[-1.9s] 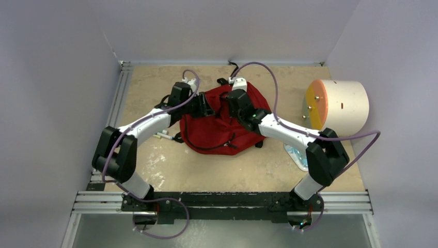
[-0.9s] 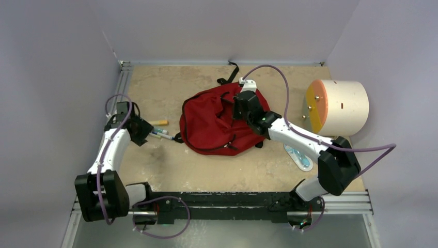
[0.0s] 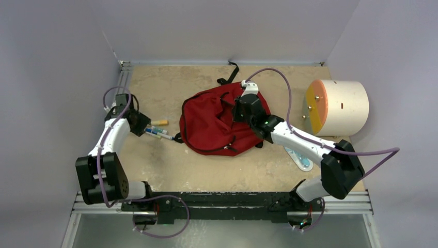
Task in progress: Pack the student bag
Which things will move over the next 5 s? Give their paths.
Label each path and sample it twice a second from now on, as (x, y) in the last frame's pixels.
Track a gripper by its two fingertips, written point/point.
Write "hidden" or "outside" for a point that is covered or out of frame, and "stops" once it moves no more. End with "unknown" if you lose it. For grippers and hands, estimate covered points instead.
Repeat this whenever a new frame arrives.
thin white pen with yellow tip: (151, 134) (151, 134) (151, 134) (152, 134) (153, 135) (163, 144) stops
white marker with blue cap: (159, 134) (159, 134) (160, 134) (161, 136) (163, 138) (173, 148) stops
robot's left gripper: (145, 130)/(149, 124) (149, 134)/(153, 127) (151, 135)/(154, 129) (152, 136)/(155, 131) (154, 138)/(156, 133) (169, 146)/(172, 143) (165, 150)/(174, 143) (163, 149)/(169, 143) (153, 145)/(158, 139) (153, 132)/(158, 127) (154, 134)/(159, 129)

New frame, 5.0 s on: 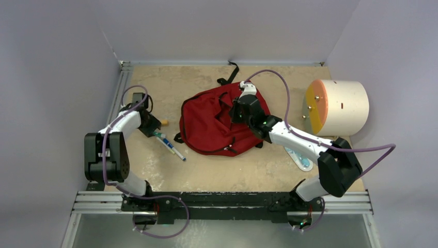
white and green glue stick: (159, 134) (159, 134) (156, 126) (173, 115) (215, 118) (223, 111) hidden hidden hidden hidden hidden
robot's left gripper: (154, 134)/(159, 129) (155, 136)/(158, 133) (155, 131)/(157, 128) (180, 115)/(182, 112) (215, 117)/(217, 116) (223, 109)/(225, 107) (231, 117)/(233, 116) (226, 118)/(233, 115) (199, 119)/(206, 116) (175, 140)/(183, 132) (163, 136)/(174, 123)

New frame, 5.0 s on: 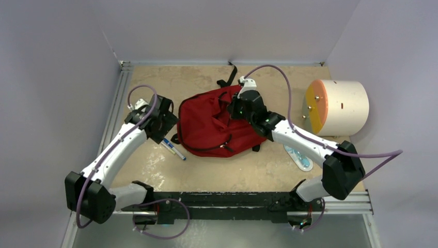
orange highlighter: hidden (157, 123) (157, 123) (157, 123) (155, 124) (183, 107) (204, 108) hidden hidden hidden (229, 116)
robot's left gripper: (163, 136)/(174, 123) (146, 131)/(152, 119) (153, 125)/(157, 113) (157, 127)/(160, 120) (157, 127)/(159, 123) (183, 108)/(186, 105) (206, 110)/(209, 108) (222, 111)/(225, 109) (233, 116)/(236, 114) (228, 115)/(235, 112) (214, 116)/(221, 113)

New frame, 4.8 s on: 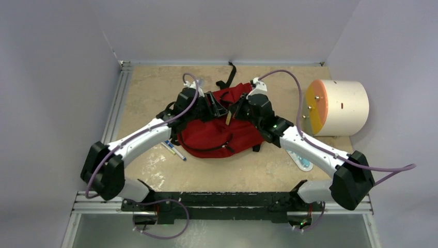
thin white pen with yellow tip: (165, 145) (165, 145) (165, 145) (165, 145) (166, 145) (168, 144) (178, 135) (191, 123) (204, 112) (218, 108) (227, 108)
robot's left gripper: (220, 115)/(227, 111) (187, 133)/(193, 128) (163, 148)/(167, 142) (161, 147)/(165, 143) (161, 148)/(166, 143) (164, 144)/(167, 142) (165, 146)/(166, 145) (169, 137)/(171, 135) (205, 108)/(207, 106) (224, 103)/(226, 102) (227, 111)/(228, 110)

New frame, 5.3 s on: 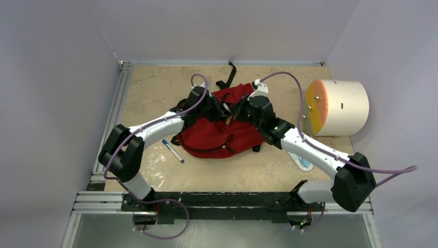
white marker with blue cap: (172, 151) (172, 151) (172, 151) (172, 151) (172, 151) (171, 151) (172, 140) (181, 122) (208, 107) (221, 106) (226, 109)
robot's left gripper: (230, 115)/(231, 114) (226, 116)/(232, 113) (190, 131)/(196, 127) (166, 154)/(172, 149) (171, 154)/(177, 150) (172, 157)/(177, 154) (172, 154)/(174, 153) (183, 121)/(184, 120) (214, 108)/(215, 107) (224, 111)/(225, 110) (230, 115)/(232, 114)

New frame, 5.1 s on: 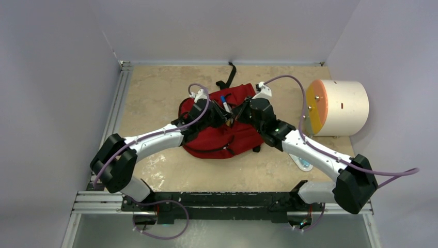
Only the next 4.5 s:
white marker with blue cap: (227, 110) (229, 111) (231, 112) (229, 114) (227, 116) (229, 117) (231, 119) hidden hidden hidden
robot's left gripper: (231, 116)/(233, 115) (235, 119)/(236, 118) (237, 120)/(238, 119) (232, 122)/(234, 121) (231, 126)/(232, 125) (234, 128)/(235, 128) (239, 126)/(240, 126) (239, 128)/(243, 126) (220, 131)/(228, 128) (213, 130)/(221, 127)

